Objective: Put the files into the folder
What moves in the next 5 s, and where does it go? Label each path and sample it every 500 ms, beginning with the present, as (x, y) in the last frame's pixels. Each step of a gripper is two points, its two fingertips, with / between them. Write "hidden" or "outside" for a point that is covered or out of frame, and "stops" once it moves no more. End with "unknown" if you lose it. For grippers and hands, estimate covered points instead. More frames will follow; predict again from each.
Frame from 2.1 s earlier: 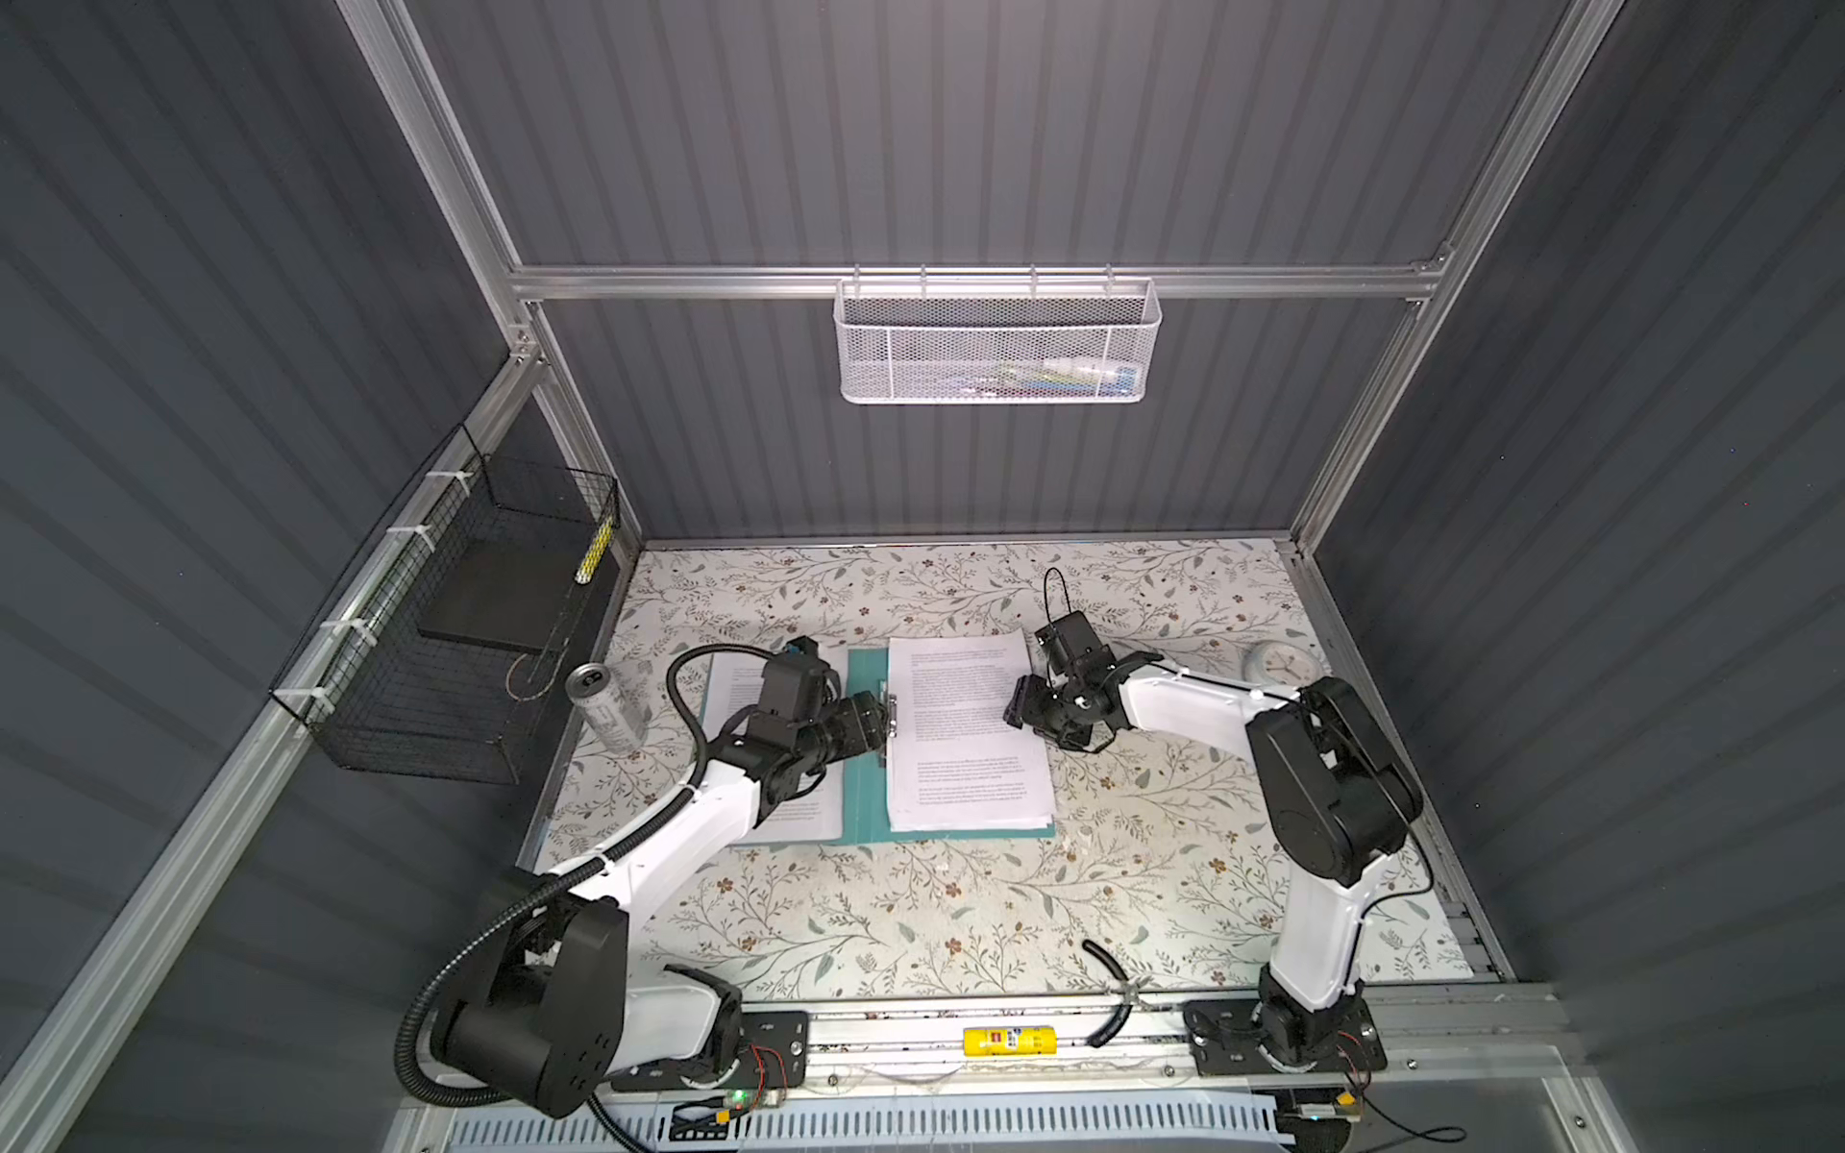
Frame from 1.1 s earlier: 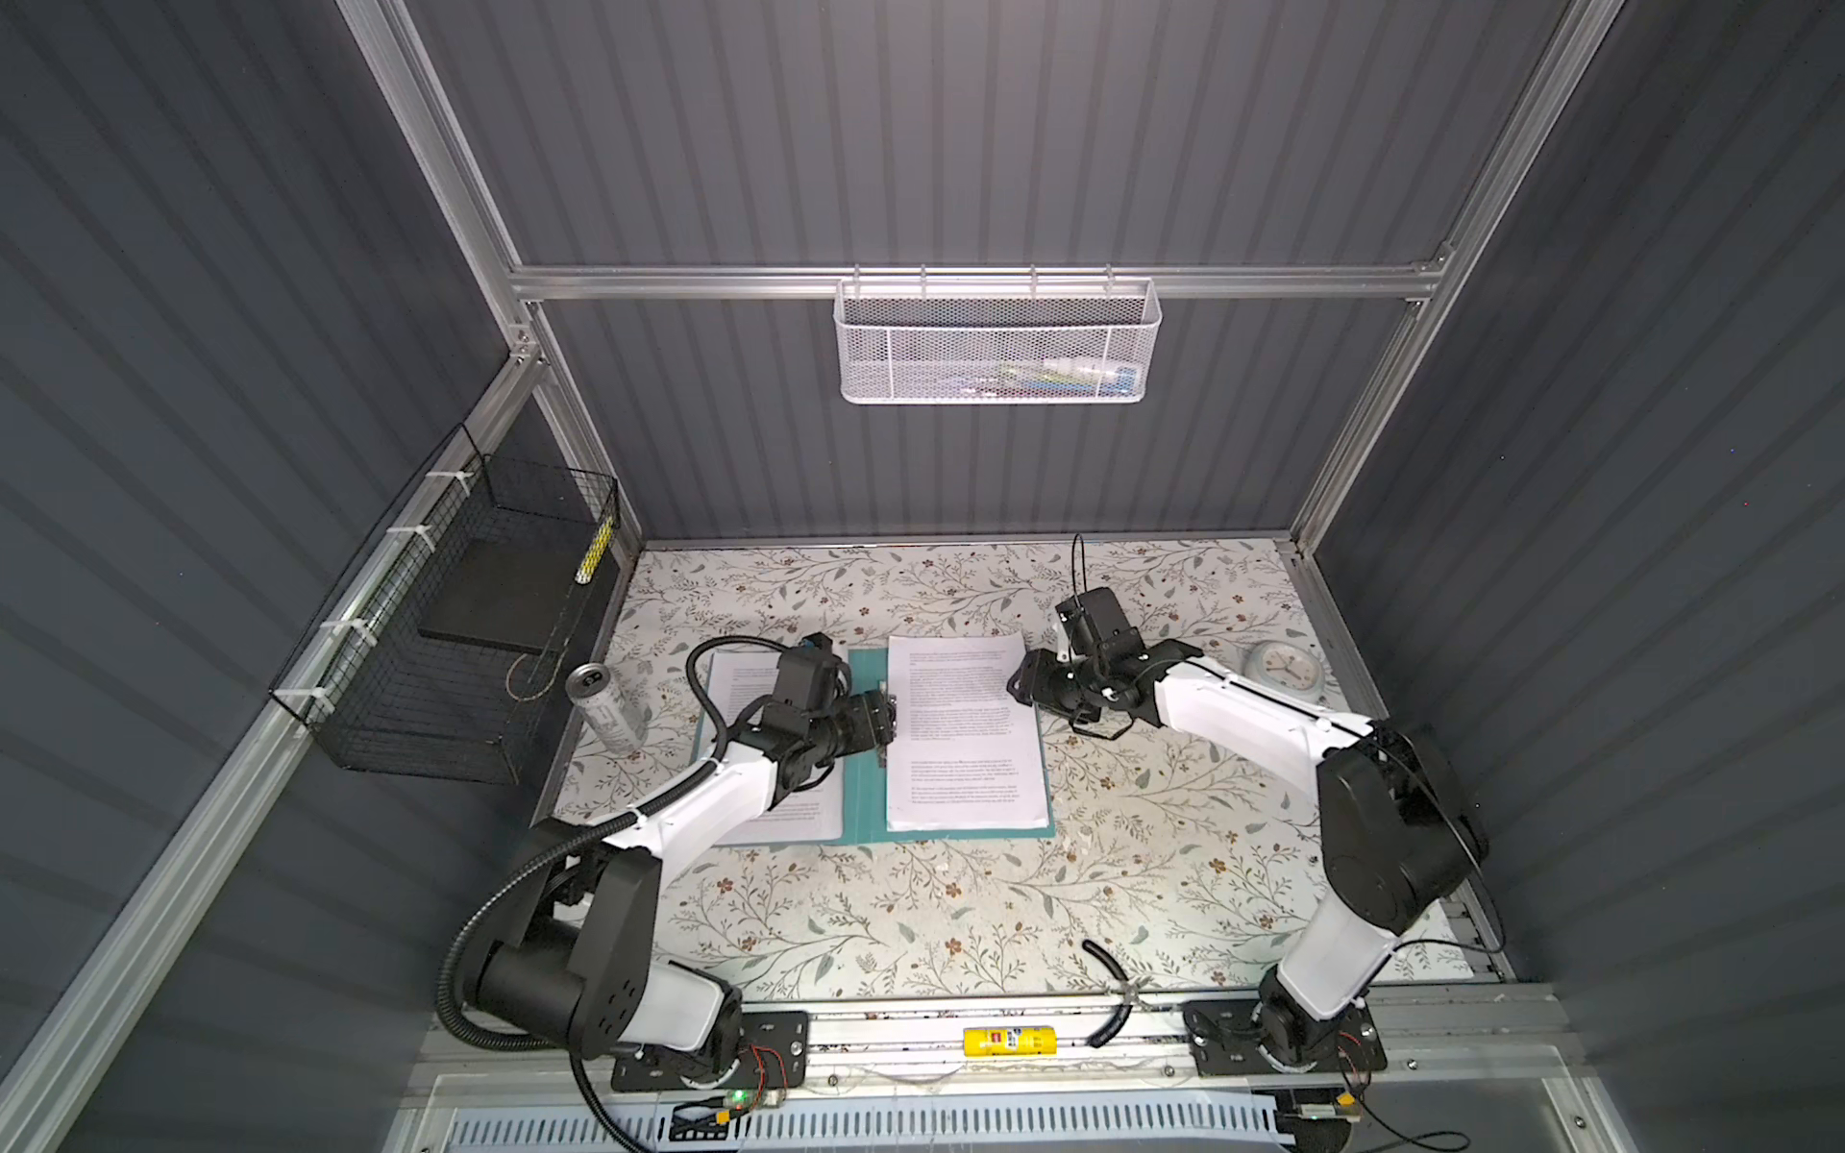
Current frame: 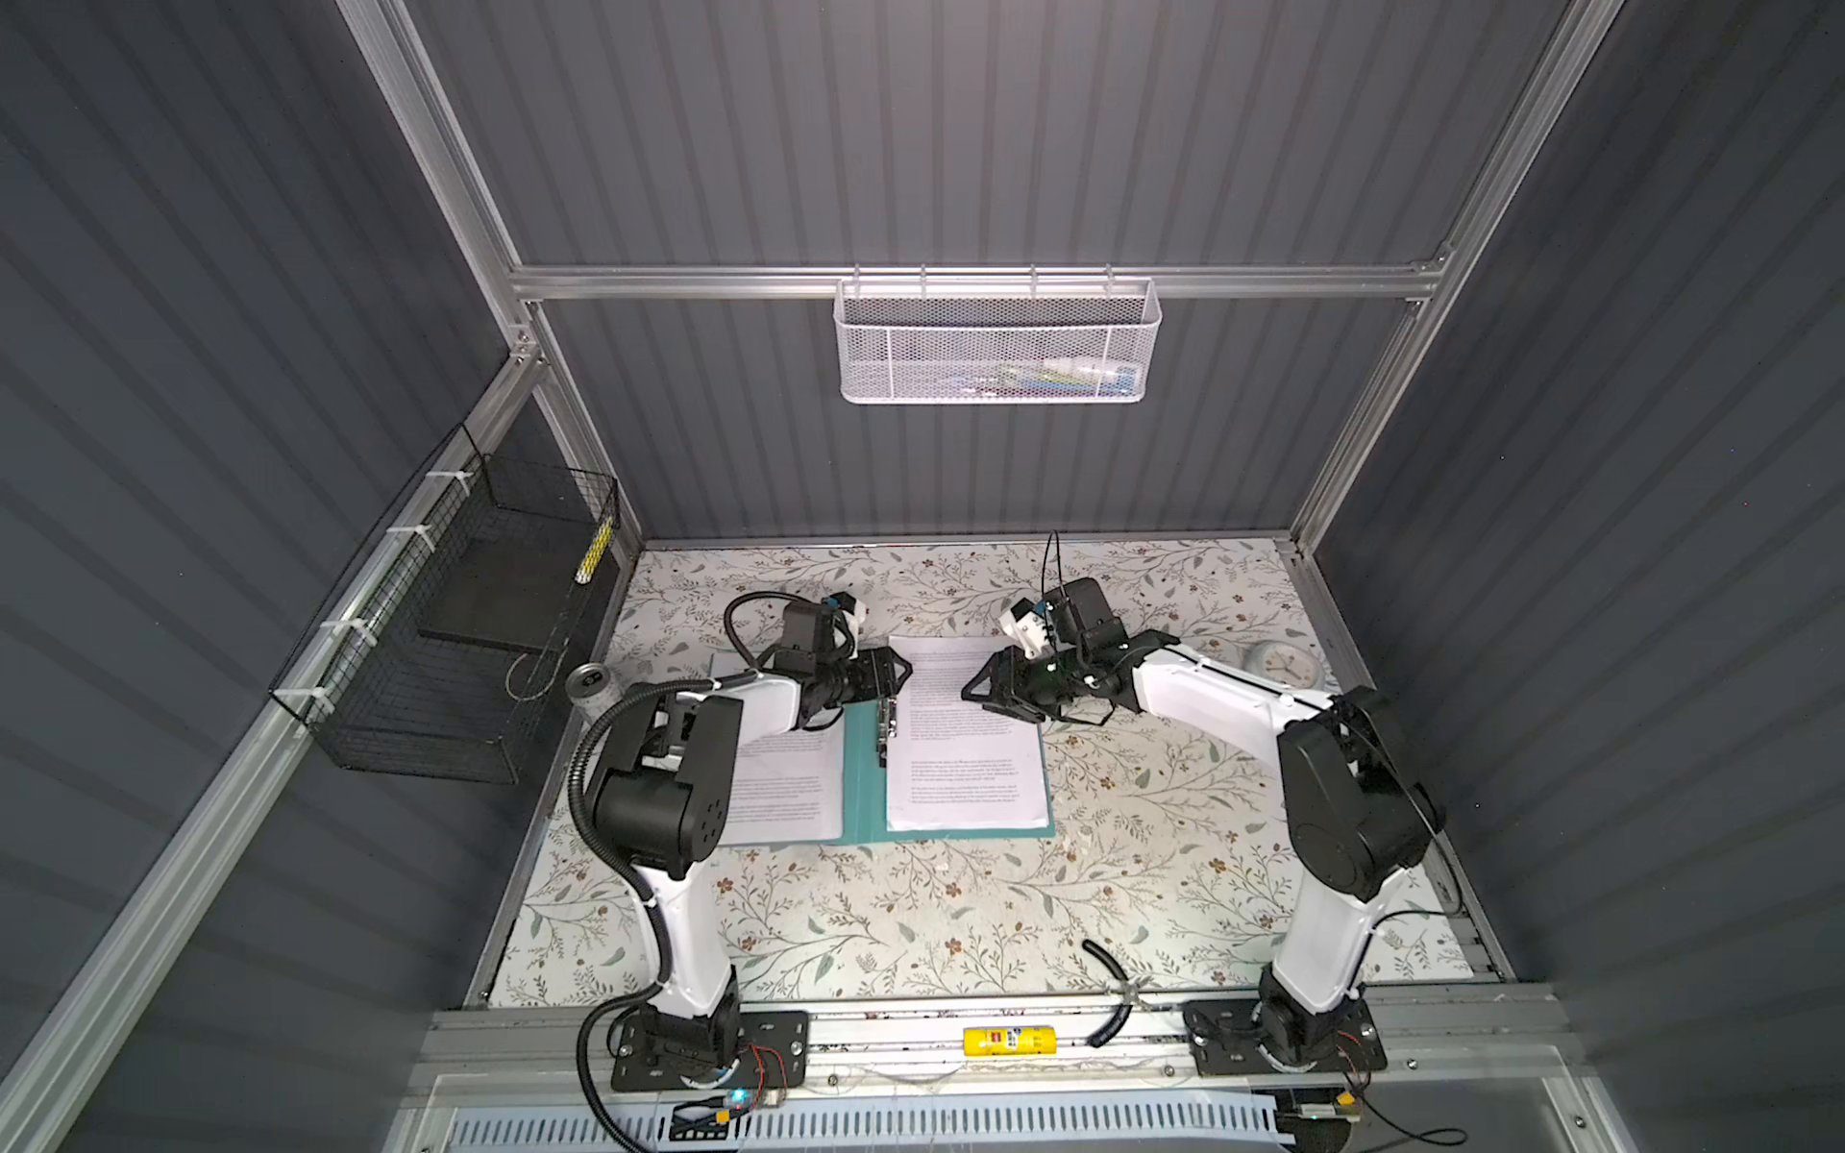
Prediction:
right gripper: (960, 692)/(986, 709) (963, 689)/(986, 707) (960, 689)/(986, 706) (1000, 674)/(1018, 689) stops

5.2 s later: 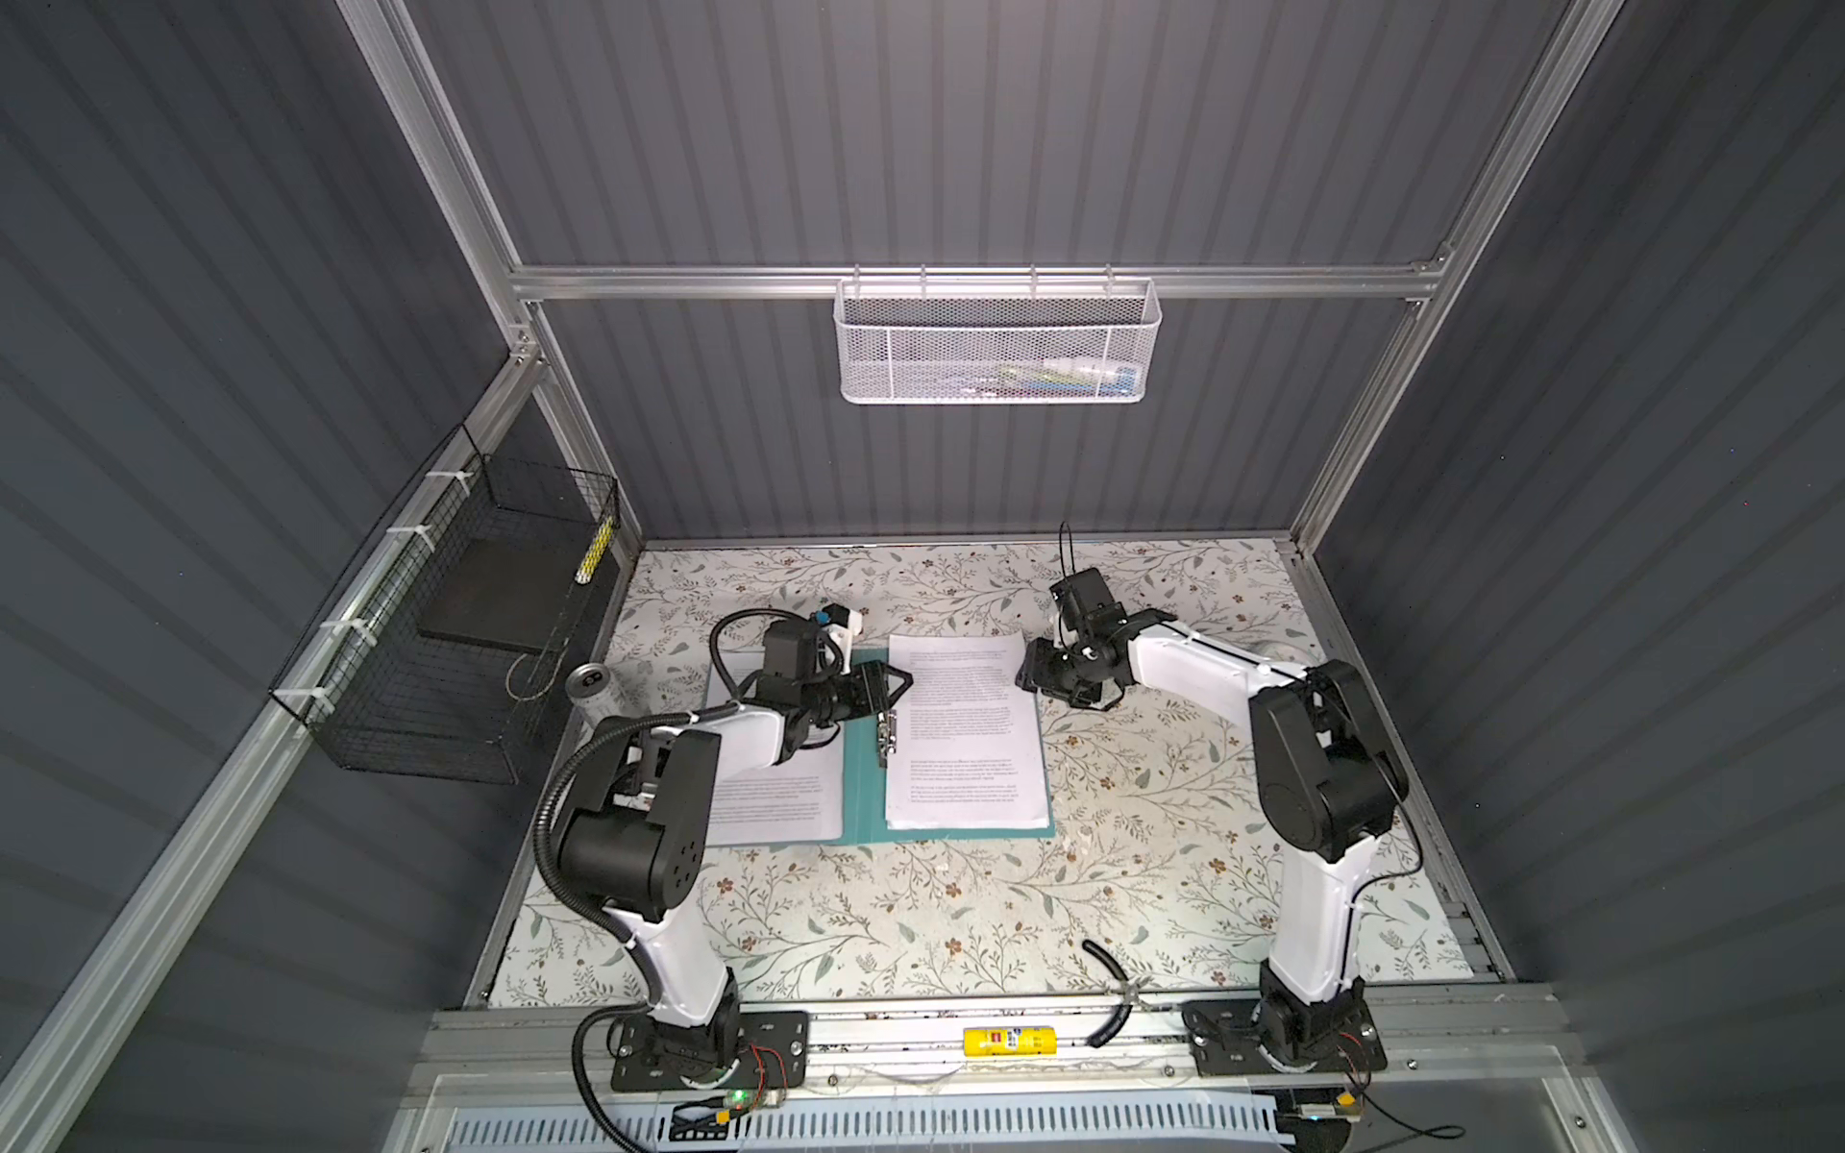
left gripper: (914, 677)/(899, 695) (899, 686)/(885, 709) (853, 755)/(842, 787) (853, 774)/(839, 804) stops
right gripper: (1015, 680)/(1032, 692) (974, 686)/(995, 700) (902, 718)/(922, 732) (885, 720)/(906, 737) (878, 728)/(895, 743) (874, 729)/(891, 744) stops

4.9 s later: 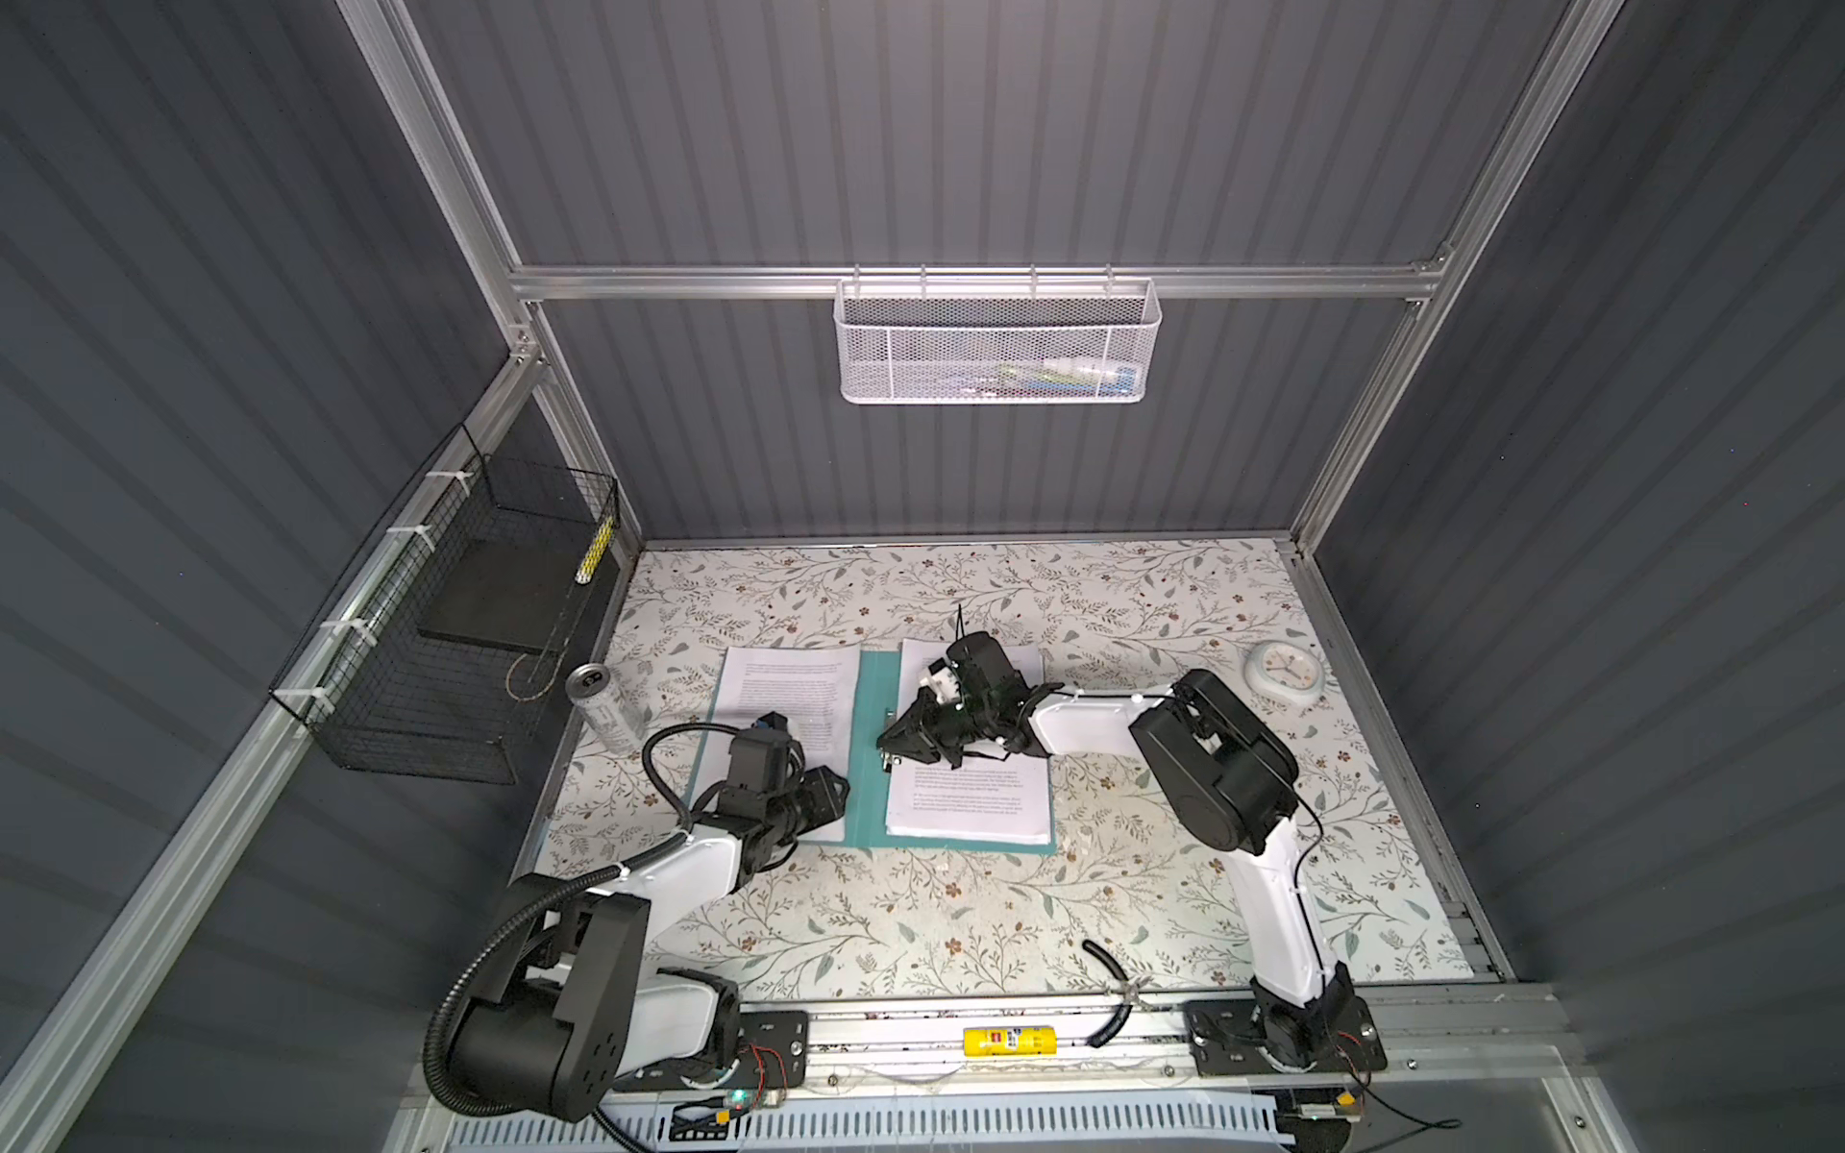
white printed paper stack: (969, 741) (972, 741) (995, 724) (1003, 726) (999, 720) (986, 712) (987, 715) (990, 719) (996, 723) (988, 721) (979, 719)
left gripper: (850, 781)/(839, 810) (850, 781)/(839, 810) (853, 778)/(842, 807) (853, 773)/(842, 801) (851, 770)/(842, 799) (853, 763)/(842, 792) (853, 758)/(845, 787) (854, 758)/(846, 787) (859, 757)/(851, 786) stops
right gripper: (876, 741)/(891, 755) (882, 749)/(896, 761) (905, 744)/(920, 755) (920, 744)/(934, 755) (915, 740)/(930, 751) (902, 732)/(917, 744) (899, 736)/(914, 749) (902, 738)/(916, 750) (910, 740)/(924, 752) (902, 736)/(916, 749) (893, 732)/(907, 746)

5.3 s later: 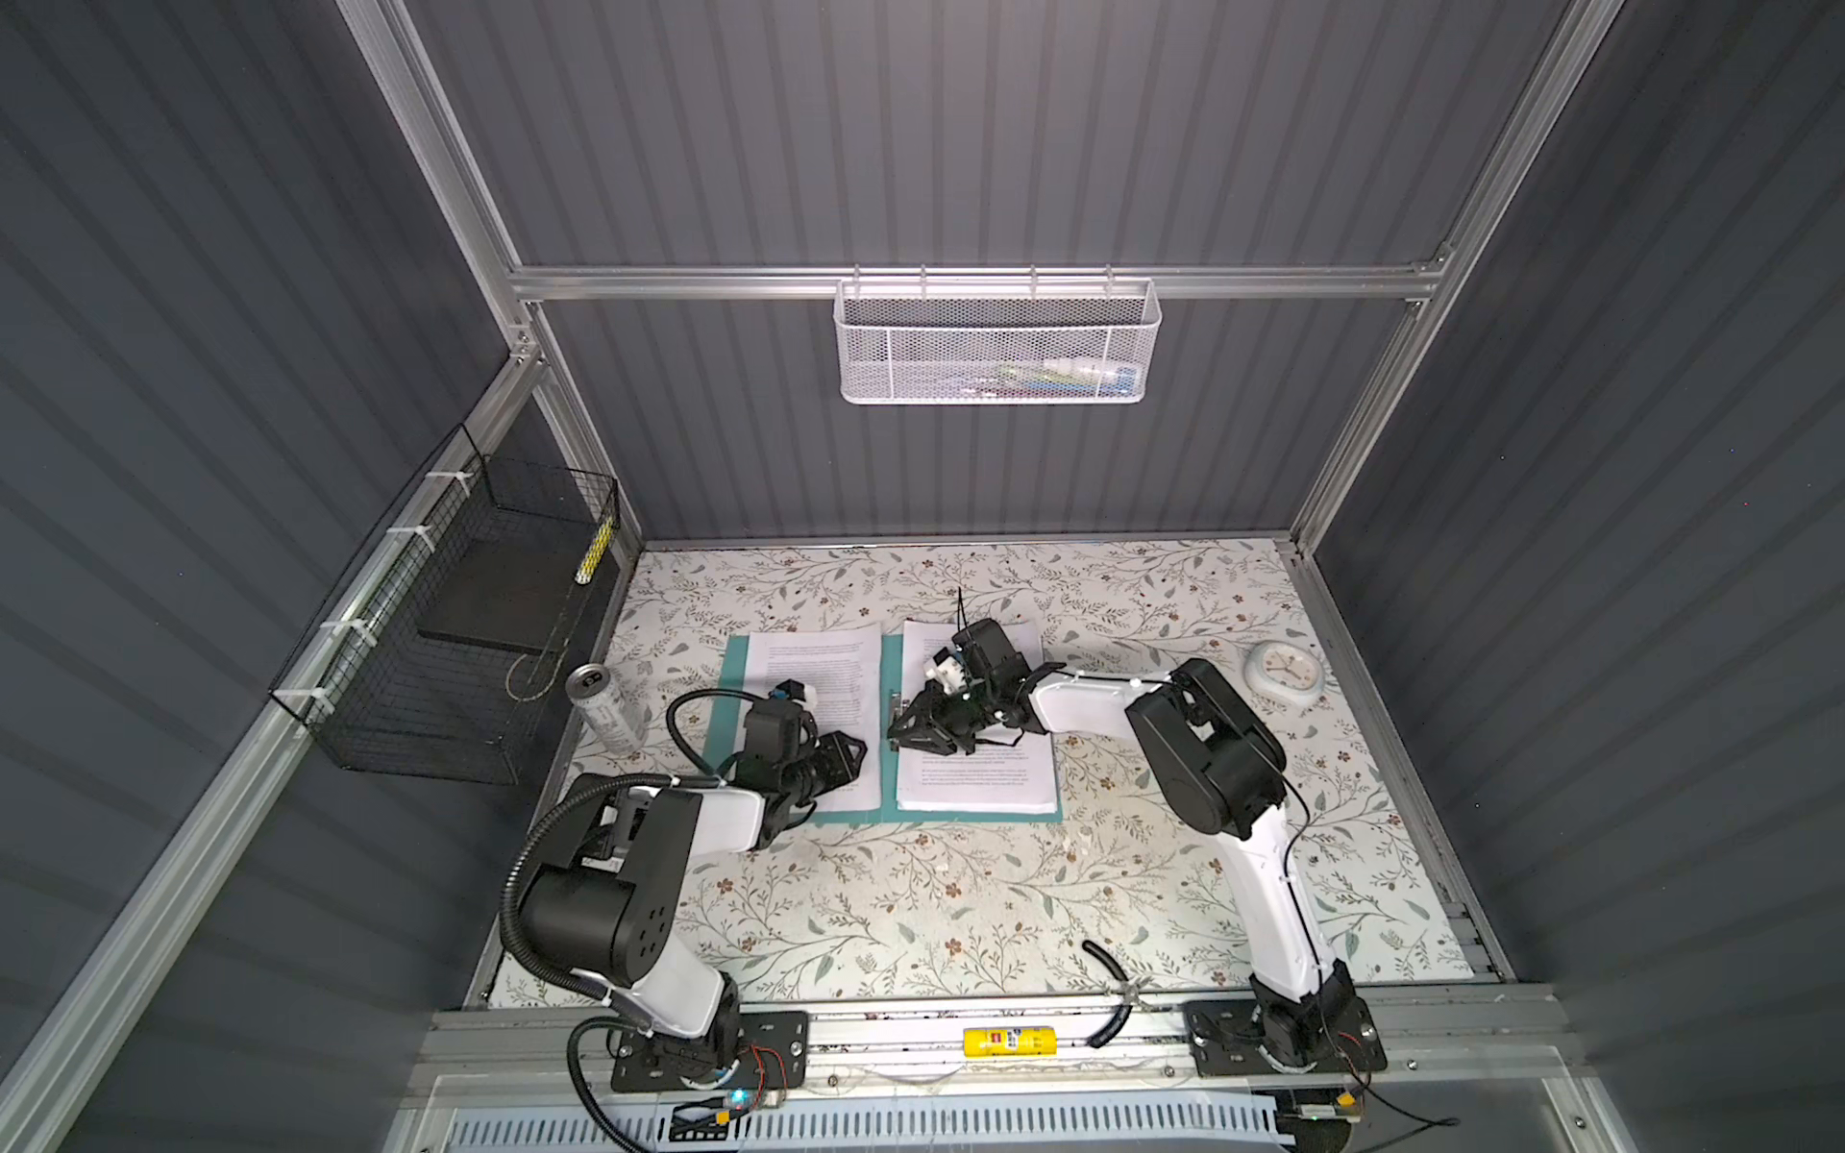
left gripper: (868, 744)/(856, 773) (860, 751)/(849, 777) (854, 742)/(845, 768) (855, 721)/(848, 747) stops
right gripper: (888, 729)/(902, 744) (914, 734)/(930, 749) (937, 710)/(952, 727) (992, 711)/(1008, 727) (1041, 716)/(1058, 731) (1044, 722)/(1061, 737) (1046, 728)/(1063, 743) (1034, 734)/(1051, 746) stops

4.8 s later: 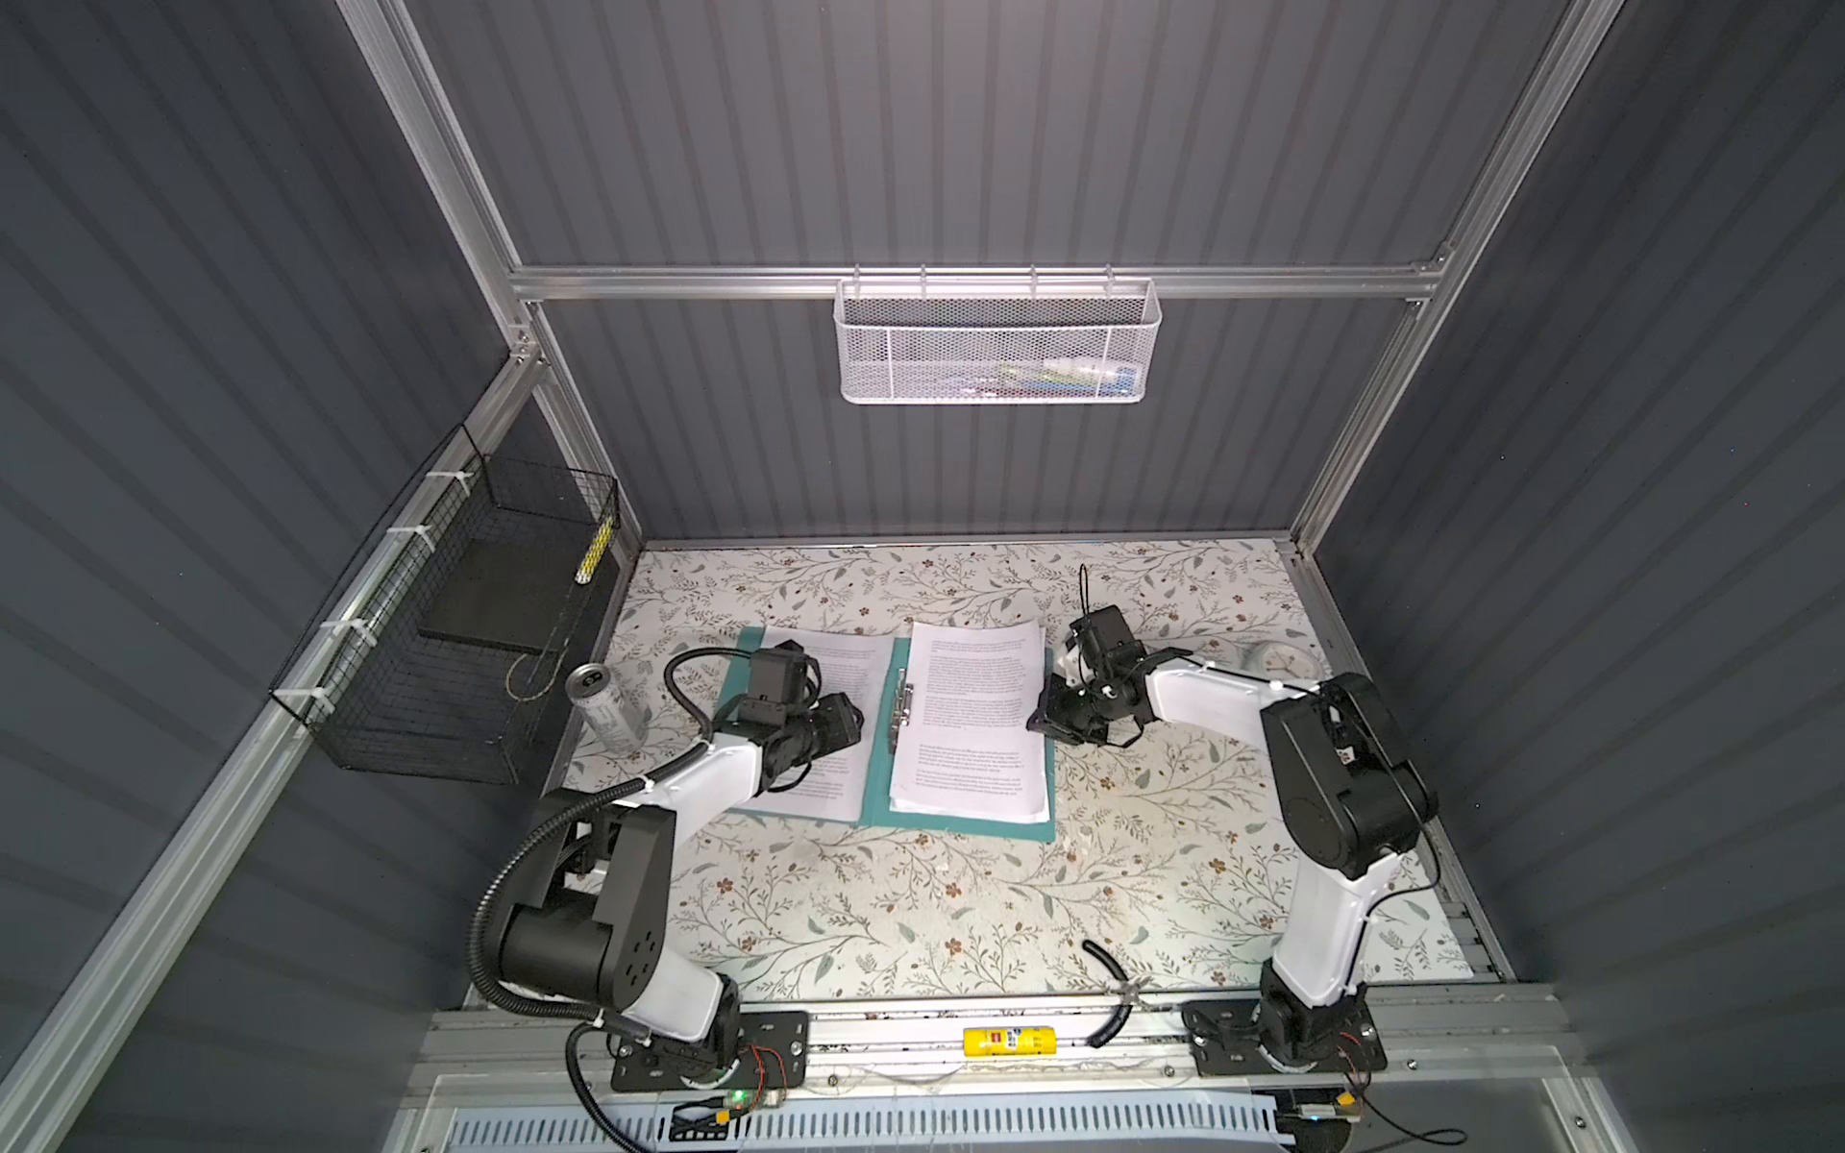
teal folder: (882, 732) (882, 732) (882, 732) (882, 732) (882, 732) (882, 732) (886, 731) (896, 729) (937, 727) stops
white printed paper stack: (972, 724) (971, 726) (969, 728) (969, 729) (970, 731) (972, 732) (976, 731) (986, 729) (1034, 717) (1047, 715) (1050, 715)
white printed paper stack: (804, 724) (804, 724) (804, 724) (804, 724) (804, 724) (804, 724) (808, 724) (819, 726) (862, 729) stops
left gripper: (865, 712)/(856, 738) (864, 715)/(856, 740) (863, 718)/(856, 742) (862, 721)/(856, 744) (826, 709)/(797, 742) (781, 695)/(724, 741) (757, 703)/(695, 753) (761, 715)/(703, 770) (802, 724)/(754, 772) (813, 726)/(767, 773) (816, 726)/(770, 773)
right gripper: (1026, 724)/(1044, 735) (1026, 728)/(1043, 738) (1026, 732)/(1042, 741) (1026, 736)/(1041, 745) (1028, 720)/(1046, 732) (1029, 698)/(1052, 715) (1039, 690)/(1060, 710) (1049, 686)/(1072, 703) (1066, 681)/(1089, 696) (1004, 697)/(1023, 710) (950, 711)/(966, 722)

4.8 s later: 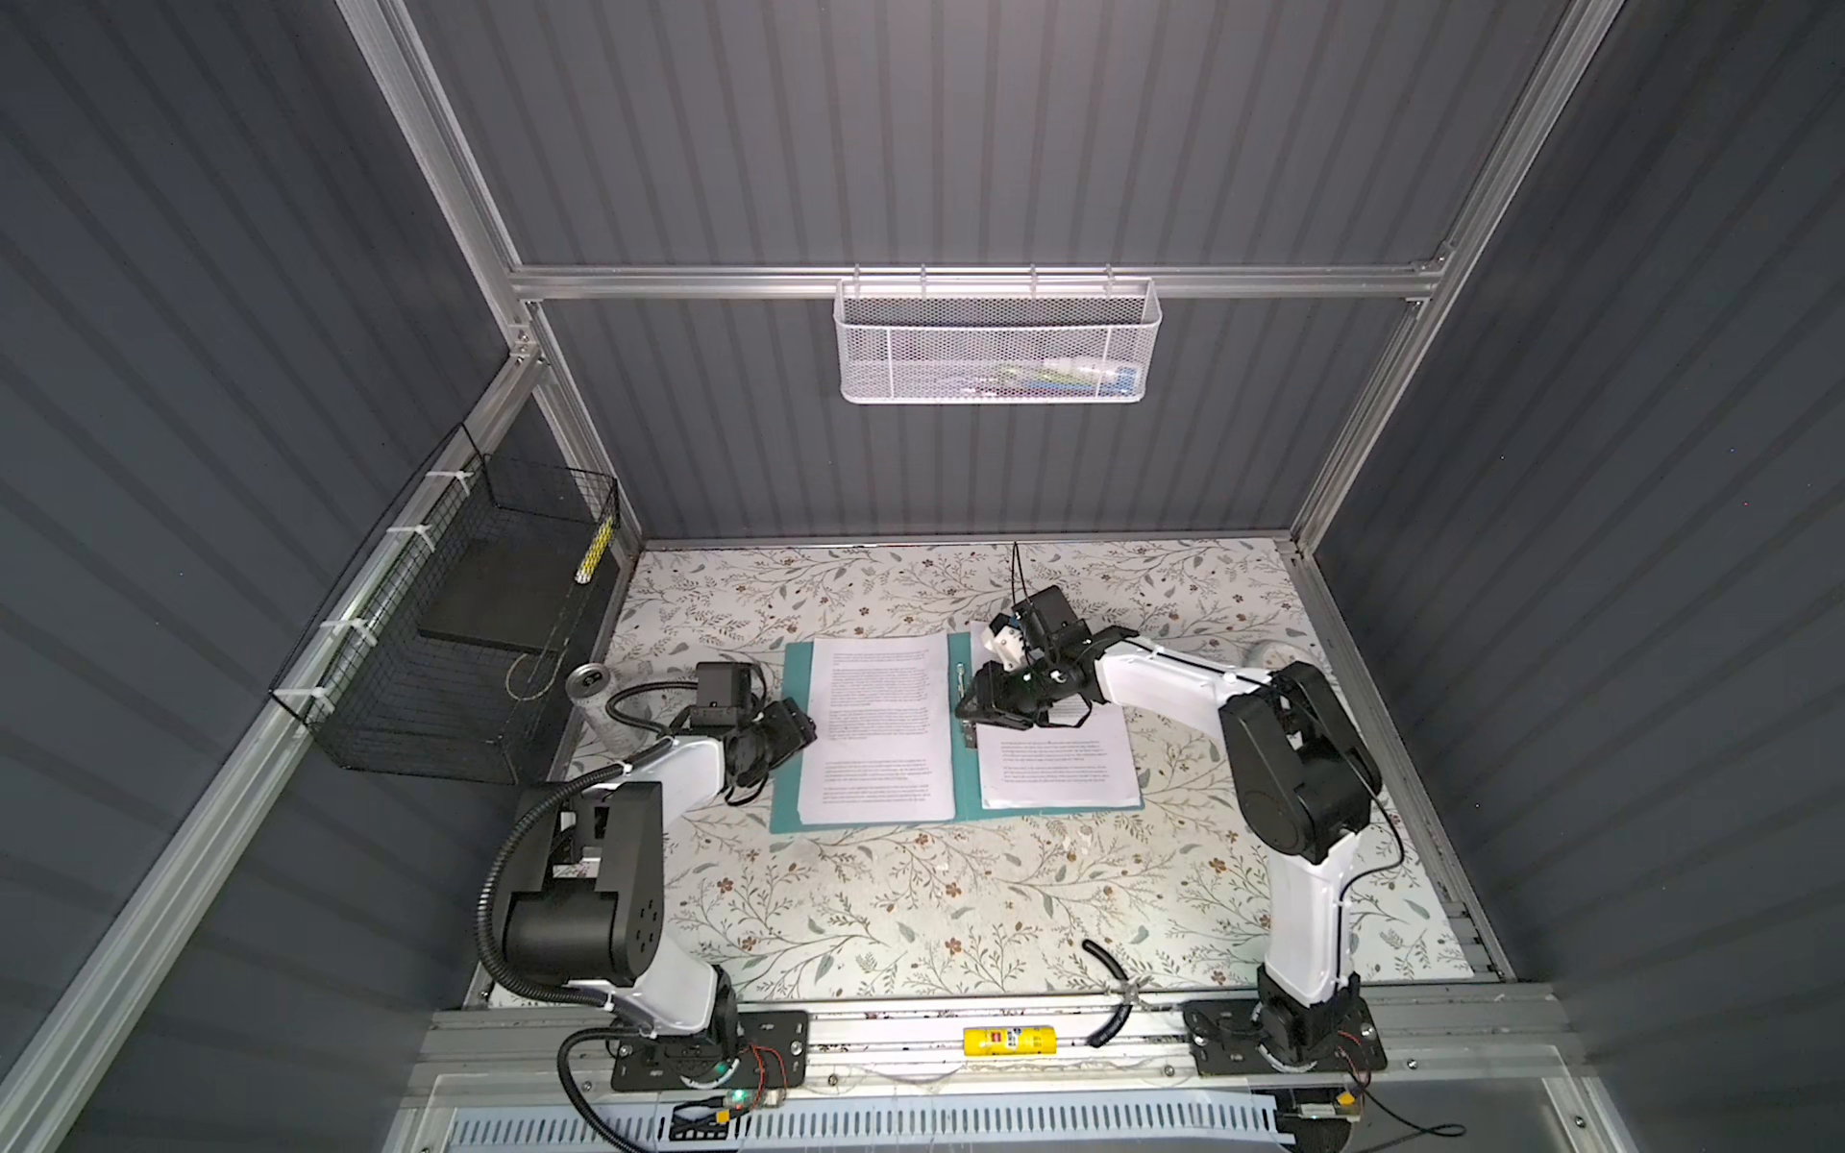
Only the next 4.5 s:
left gripper: (816, 726)/(770, 773) (816, 726)/(770, 773) (816, 726)/(770, 773) (816, 726)/(770, 773) (816, 726)/(770, 773) (816, 726)/(770, 773) (816, 726)/(770, 773) (816, 724)/(770, 770) (816, 724)/(770, 770) (831, 697)/(797, 733)
right gripper: (954, 709)/(972, 721) (944, 713)/(959, 724) (934, 718)/(946, 726) (931, 721)/(940, 729) (925, 726)/(934, 732) (943, 712)/(951, 718) (928, 719)/(937, 727) (916, 721)/(927, 729) (905, 718)/(928, 729) (966, 677)/(992, 691)

